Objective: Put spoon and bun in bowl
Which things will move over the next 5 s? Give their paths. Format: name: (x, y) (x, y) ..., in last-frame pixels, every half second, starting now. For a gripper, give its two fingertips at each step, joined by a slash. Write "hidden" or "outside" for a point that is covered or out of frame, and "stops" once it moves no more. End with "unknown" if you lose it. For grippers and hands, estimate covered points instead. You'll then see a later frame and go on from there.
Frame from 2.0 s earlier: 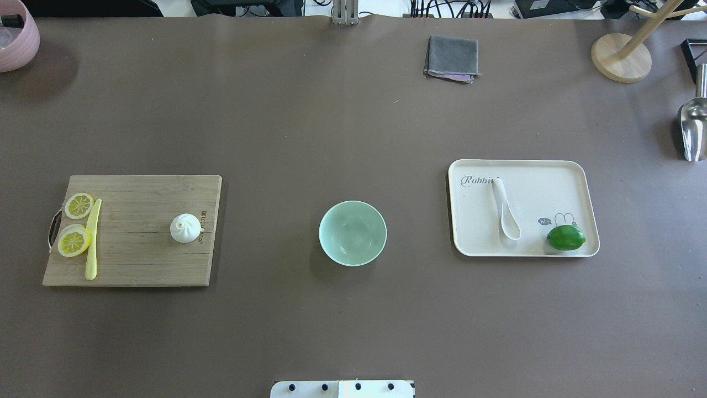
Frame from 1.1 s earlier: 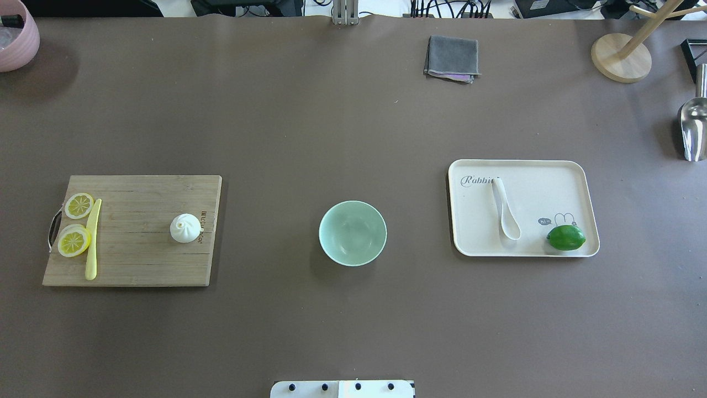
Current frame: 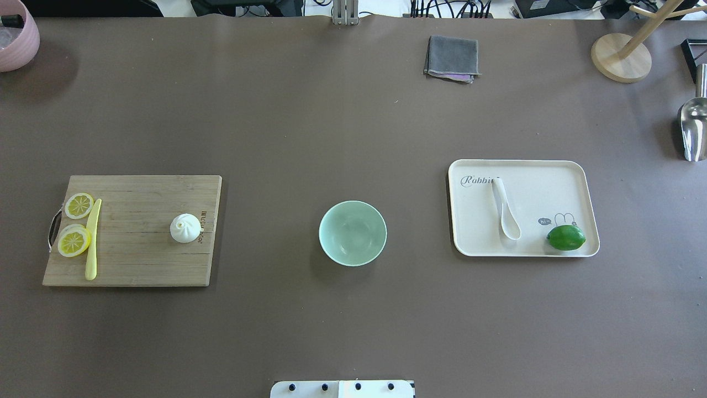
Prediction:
white ceramic spoon: (507, 210) (507, 210) (507, 210) (507, 210) (507, 210) (507, 210) (507, 210) (507, 210) (510, 211) (507, 206) (478, 193)
robot's left gripper: outside outside outside outside outside outside outside outside outside outside (39, 127)/(76, 134)
robot's right gripper: outside outside outside (651, 126)/(690, 116) (570, 136)/(607, 127) (512, 165)/(549, 159) (491, 188)/(529, 185) (484, 202)/(519, 197) (495, 204)/(508, 202) (495, 197)/(501, 196) (470, 181)/(477, 181)

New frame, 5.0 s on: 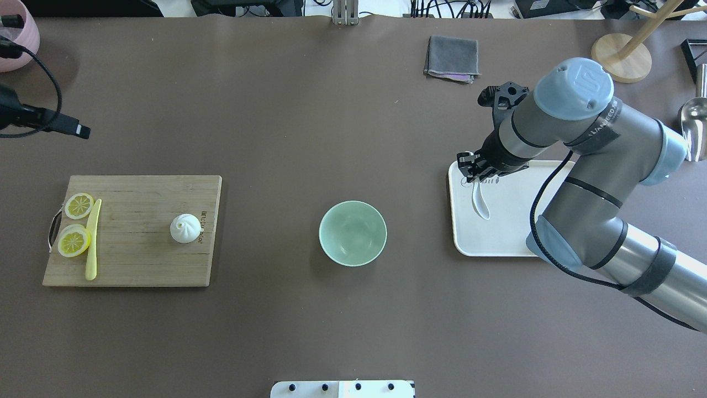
white ceramic spoon: (478, 193) (445, 193) (423, 195) (410, 199) (399, 203) (393, 206) (384, 206) (371, 212) (359, 219) (353, 222) (351, 224)
white steamed bun: (186, 228) (186, 228) (186, 228) (186, 228) (186, 228) (187, 229) (190, 227) (196, 217) (201, 207) (202, 207) (213, 203)
robot's left gripper: (39, 127)/(76, 134) (97, 173)/(134, 180) (158, 206)/(195, 213) (170, 214)/(203, 220) (167, 216)/(198, 223) (166, 221)/(190, 225) (181, 222)/(185, 223) (186, 213)/(189, 213) (195, 201)/(197, 201) (196, 201)/(198, 201) (200, 199)/(203, 199)
robot's right gripper: (470, 181)/(477, 181) (432, 177)/(440, 177) (411, 176)/(419, 176) (398, 178)/(406, 179) (392, 183)/(399, 184) (384, 189)/(391, 189) (377, 188)/(384, 188) (367, 192)/(375, 192) (351, 201)/(359, 202) (347, 204)/(355, 204) (332, 202)/(365, 204)

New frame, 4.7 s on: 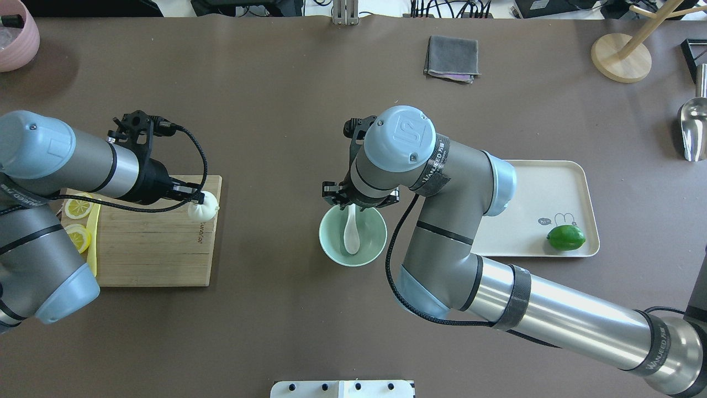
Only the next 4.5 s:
white steamed bun: (202, 207) (220, 201) (277, 207) (319, 219) (343, 239) (355, 244) stops
robot's left gripper: (196, 201)/(198, 201) (214, 194)/(216, 194) (277, 198)/(280, 198) (324, 214)/(326, 214) (344, 223)/(347, 223) (322, 212)/(352, 209) (239, 146)/(284, 153) (104, 75)/(154, 89) outside/(26, 74) outside
robot's right gripper: (343, 206)/(355, 207) (334, 188)/(377, 192) (387, 163)/(429, 166) (409, 162)/(451, 161) (418, 163)/(460, 162) (458, 153)/(498, 148) (561, 131)/(599, 122) (656, 132)/(695, 125) outside outside

